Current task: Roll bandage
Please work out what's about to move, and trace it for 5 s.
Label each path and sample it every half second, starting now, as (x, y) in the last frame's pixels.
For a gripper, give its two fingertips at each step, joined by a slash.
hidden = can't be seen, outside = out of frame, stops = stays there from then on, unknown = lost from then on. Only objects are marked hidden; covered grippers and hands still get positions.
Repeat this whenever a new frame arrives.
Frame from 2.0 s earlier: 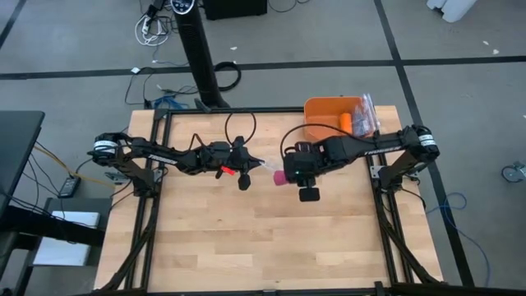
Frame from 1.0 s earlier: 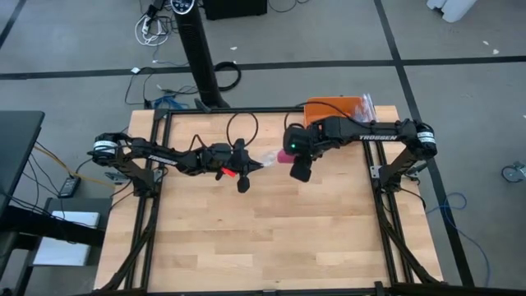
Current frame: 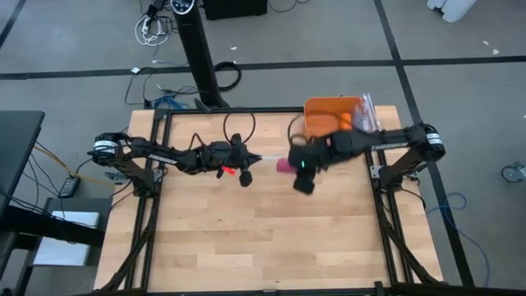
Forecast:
pink bandage roll: (289, 166) (287, 189) (286, 207) (286, 212) stops
clear plastic bag: (279, 160) (280, 158) (281, 157) (282, 161) (283, 165) (279, 166) (280, 166) (281, 168) stops
robot's right gripper: (298, 172)/(300, 166) (288, 208)/(289, 202) (288, 209)/(291, 197) (305, 185)/(310, 173) (300, 175)/(303, 168) (289, 168)/(289, 168) (293, 171)/(293, 170) (291, 170)/(293, 165) (282, 169)/(282, 169) (282, 171)/(282, 170) (279, 172)/(281, 166)

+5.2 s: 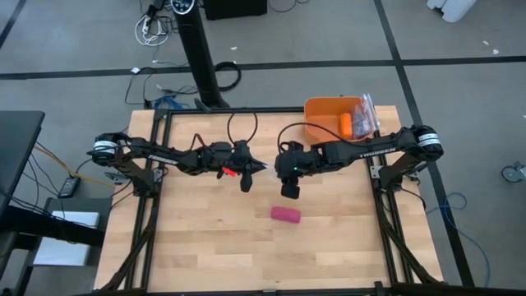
robot's right gripper: (277, 177)/(278, 168) (278, 179)/(278, 179) (281, 179)/(282, 169) (274, 173)/(274, 173) (273, 182)/(274, 172) (273, 186)/(273, 180) (272, 181)/(272, 176) (283, 180)/(284, 167) (295, 184)/(298, 171) (293, 175)/(296, 169) (280, 171)/(280, 171)

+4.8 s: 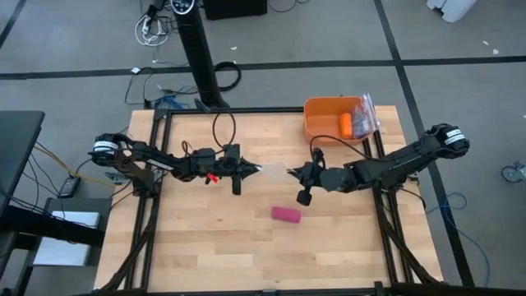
clear plastic bag: (274, 170) (275, 173) (277, 175) (282, 176) (284, 177) (284, 176) (278, 173) (274, 173) (274, 172) (279, 173) (282, 175)
robot's right gripper: (287, 171)/(288, 171) (274, 175)/(274, 175) (285, 177)/(285, 177) (295, 178)/(296, 172) (305, 182)/(307, 172) (301, 177)/(301, 176) (284, 172)/(284, 172) (271, 171)/(271, 171) (276, 174)/(276, 174) (294, 180)/(294, 180) (302, 187)/(304, 177)

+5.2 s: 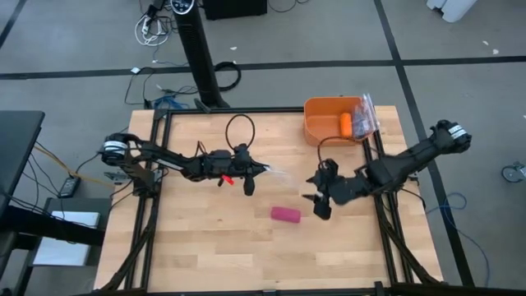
pink bandage roll: (286, 215) (286, 214) (284, 210) (284, 201) (288, 189) (293, 177) (297, 165) (296, 162) (296, 159) stops
clear plastic bag: (283, 175) (283, 169) (282, 169) (281, 168) (282, 165) (281, 162) (280, 160) stops
robot's right gripper: (303, 195)/(306, 181) (290, 224)/(294, 210) (289, 224)/(293, 211) (290, 215)/(290, 213) (300, 195)/(301, 193) (306, 182)/(307, 179) (308, 176)/(309, 173) (307, 170)/(309, 168) stops

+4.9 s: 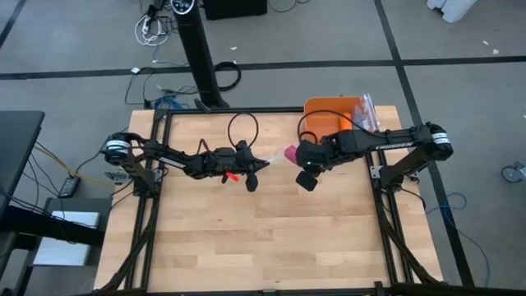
pink bandage roll: (296, 157) (295, 156) (297, 163) (299, 164) (297, 169) (299, 179) (298, 190) (301, 195) (306, 197) (309, 198) (309, 199)
robot's right gripper: (306, 168)/(307, 166) (305, 167)/(306, 165) (308, 175)/(309, 173) (311, 174)/(313, 172) (308, 179)/(309, 176) (311, 188)/(312, 185) (311, 198)/(312, 195) (307, 213)/(308, 211) (315, 217)/(319, 205) (301, 197)/(309, 183) (297, 203)/(304, 190)

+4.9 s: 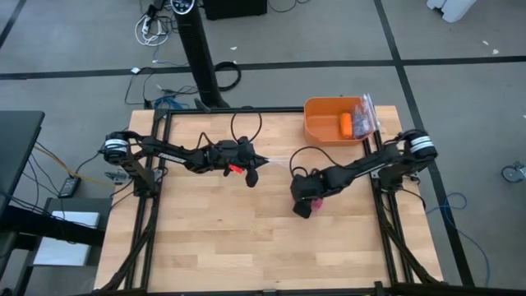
pink bandage roll: (310, 199) (308, 201) (293, 160) (292, 141) (287, 134) (288, 136) (292, 134) (290, 135) (284, 143) (294, 149) (299, 141)
clear plastic bag: (282, 163) (282, 163) (274, 162) (274, 160) stops
robot's left gripper: (269, 160)/(269, 160) (269, 161)/(269, 161) (275, 157)/(275, 157) (277, 154)/(277, 154) stops
robot's right gripper: (297, 203)/(304, 190) (294, 201)/(296, 197) (286, 156)/(290, 152) (286, 135)/(290, 132) (279, 130)/(284, 126) (283, 132)/(287, 129) (287, 130)/(292, 127) (283, 130)/(288, 127) (276, 138)/(280, 135) (285, 149)/(289, 146) (293, 136)/(298, 134)

